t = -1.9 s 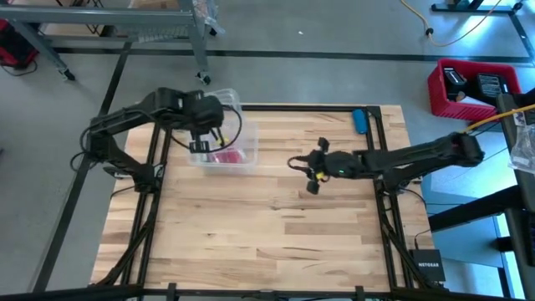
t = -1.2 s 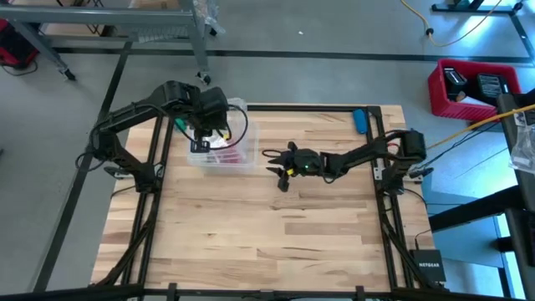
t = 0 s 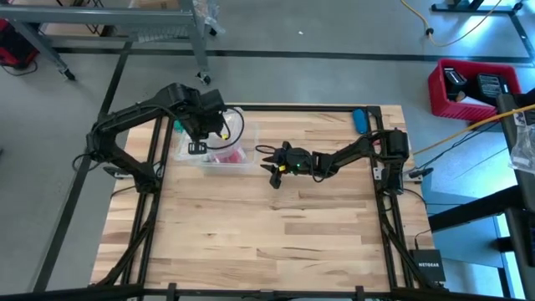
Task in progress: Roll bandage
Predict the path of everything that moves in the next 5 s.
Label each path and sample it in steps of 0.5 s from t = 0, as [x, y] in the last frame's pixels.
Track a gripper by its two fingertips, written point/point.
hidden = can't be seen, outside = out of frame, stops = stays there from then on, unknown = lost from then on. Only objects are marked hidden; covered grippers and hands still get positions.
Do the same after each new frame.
clear plastic box: [223, 148] [222, 148] [222, 149] [220, 150] [219, 150] [219, 150] [219, 145] [225, 135] [229, 133] stops
clear lid with black handle: [211, 135] [215, 141] [219, 147] [218, 149] [218, 150] [219, 149] [219, 143] [225, 132] [229, 130] stops
robot's left gripper: [204, 133]/[204, 134] [220, 140]/[220, 141] [224, 143]/[223, 145] [224, 141]/[223, 148] [221, 128]/[221, 136] [215, 134]/[216, 138] [215, 140]/[216, 143] [215, 140]/[216, 143] [219, 144]/[219, 144] [210, 146]/[210, 146] [204, 146]/[205, 146]
robot's right gripper: [261, 164]/[263, 160] [255, 162]/[257, 158] [251, 165]/[253, 160] [254, 167]/[256, 162] [266, 162]/[267, 156] [251, 146]/[252, 140] [234, 150]/[235, 144] [242, 129]/[244, 124] [272, 132]/[273, 131] [304, 144]/[304, 144] [307, 151]/[307, 151]

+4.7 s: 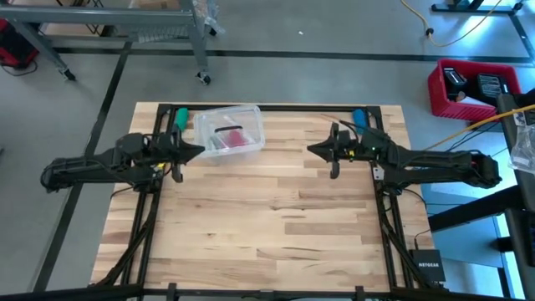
robot's left gripper: [207, 150]/[207, 150] [207, 154]/[207, 154] [207, 158]/[207, 158] [205, 158]/[205, 158] [205, 157]/[205, 157] [205, 157]/[205, 157] [205, 157]/[205, 157] [205, 156]/[205, 156] [205, 156]/[206, 157] [206, 161]/[206, 161] [207, 161]/[207, 161]
robot's right gripper: [307, 147]/[307, 147] [307, 156]/[307, 154] [314, 161]/[314, 160] [320, 156]/[320, 154] [322, 150]/[322, 149] [326, 151]/[326, 150] [328, 154]/[329, 153] [329, 162]/[329, 161] [332, 176]/[332, 175] [331, 177]/[331, 176] [330, 170]/[330, 168]

